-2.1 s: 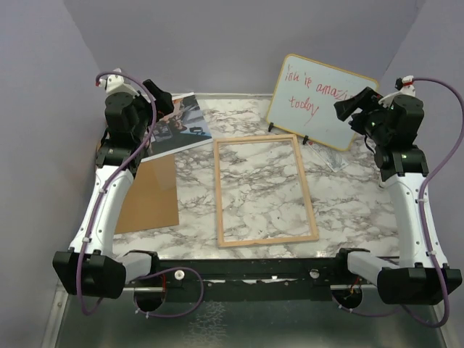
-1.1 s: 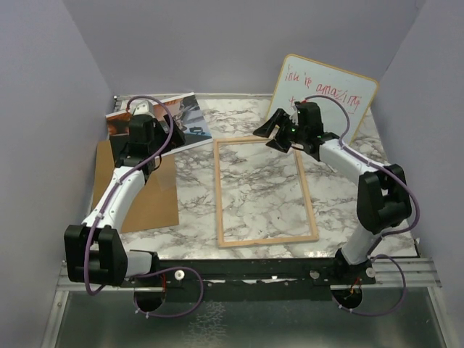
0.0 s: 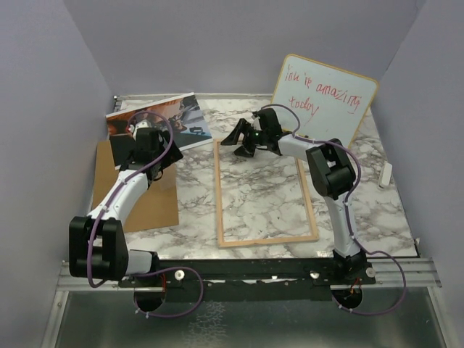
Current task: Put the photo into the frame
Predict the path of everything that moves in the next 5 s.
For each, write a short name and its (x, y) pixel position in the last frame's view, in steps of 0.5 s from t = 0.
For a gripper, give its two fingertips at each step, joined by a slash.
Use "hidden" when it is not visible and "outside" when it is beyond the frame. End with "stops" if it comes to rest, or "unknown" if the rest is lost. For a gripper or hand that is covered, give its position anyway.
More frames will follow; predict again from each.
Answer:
clear plastic sheet: (202, 170) (202, 170) (206, 174) (208, 176) (209, 177) (209, 176) (212, 173) (219, 158) (244, 148) (276, 155) (277, 155)
robot's left gripper: (158, 164)/(179, 152) (158, 160)/(179, 148) (161, 163)/(179, 153) (169, 179)/(181, 173) (170, 179)/(181, 174) (171, 177)/(181, 173) (170, 176)/(184, 170) (158, 135)/(180, 125) (181, 169)/(198, 161) (210, 173)/(220, 169) (214, 170)/(214, 170)
robot's right gripper: (222, 145)/(232, 153) (221, 149)/(221, 149) (240, 175)/(240, 175) (246, 190)/(255, 193) (234, 167)/(243, 170) (227, 161)/(231, 164) (228, 161)/(228, 161) (237, 135)/(237, 135) (280, 108)/(280, 108) (306, 133)/(306, 133) (301, 141)/(301, 141)

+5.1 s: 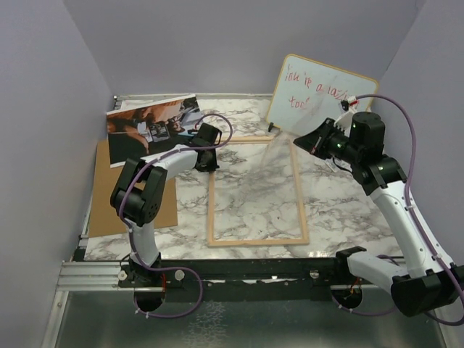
wooden picture frame: (256, 190) (246, 189) (243, 189) (241, 189) (237, 189) (238, 189) (240, 189) (241, 189) (239, 189) (238, 187) (235, 189)
clear plastic sheet: (276, 155) (252, 163) (243, 175) (239, 185) (237, 188) (238, 189) (240, 189) (240, 189) (239, 189) (238, 187) (236, 188)
robot's left gripper: (211, 170)/(212, 170) (193, 172)/(202, 171) (177, 165)/(193, 161) (165, 174)/(178, 168) (169, 180)/(182, 175) (182, 182)/(190, 178) (186, 180)/(195, 176) (186, 179)/(200, 173) (191, 178)/(199, 174) stops
robot's right gripper: (296, 142)/(296, 142) (278, 146)/(278, 146) (261, 155)/(261, 155) (251, 172)/(252, 172) (256, 181)/(256, 181) (261, 183)/(261, 183) (265, 186)/(265, 186) (268, 183)/(268, 183) (264, 182)/(265, 183) (256, 173)/(262, 177) (258, 179)/(258, 179)

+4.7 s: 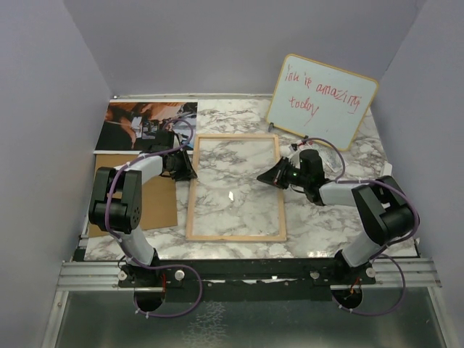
robot's right gripper: (258, 178)/(258, 178) (257, 179)/(257, 179) (255, 177)/(255, 177) (254, 170)/(254, 170) (252, 168)/(252, 168) (251, 167)/(251, 167) (250, 168)/(250, 168) stops

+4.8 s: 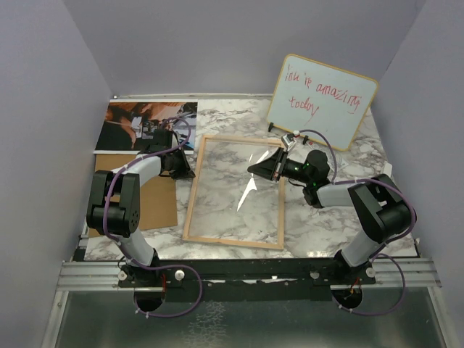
robot's right gripper: (248, 169)/(248, 169) (247, 169)/(247, 169) (248, 172)/(248, 172) (252, 174)/(252, 174) (255, 174)/(255, 174) (259, 177)/(259, 177) (262, 181)/(262, 181) (258, 179)/(261, 184) (258, 186)/(258, 186) (257, 181)/(257, 181) (257, 177)/(257, 177)

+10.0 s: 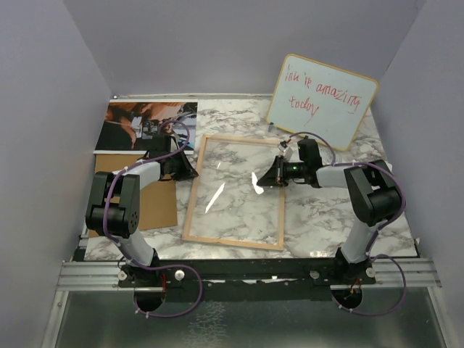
robot's left gripper: (196, 175)/(197, 175) (196, 176)/(197, 175) (195, 176)/(198, 175) (195, 176)/(197, 175) (196, 176)/(197, 175) (196, 176)/(197, 175) (193, 178)/(199, 175) (191, 180)/(201, 175) (189, 182)/(201, 176) stops
robot's right gripper: (257, 184)/(257, 184) (259, 188)/(259, 188) (259, 189)/(259, 189) (256, 186)/(256, 187) (255, 183)/(255, 183) (254, 184)/(256, 190) (251, 196)/(252, 198) (249, 191)/(253, 199) (251, 188)/(262, 199) (254, 189)/(268, 200) (265, 187)/(282, 196)

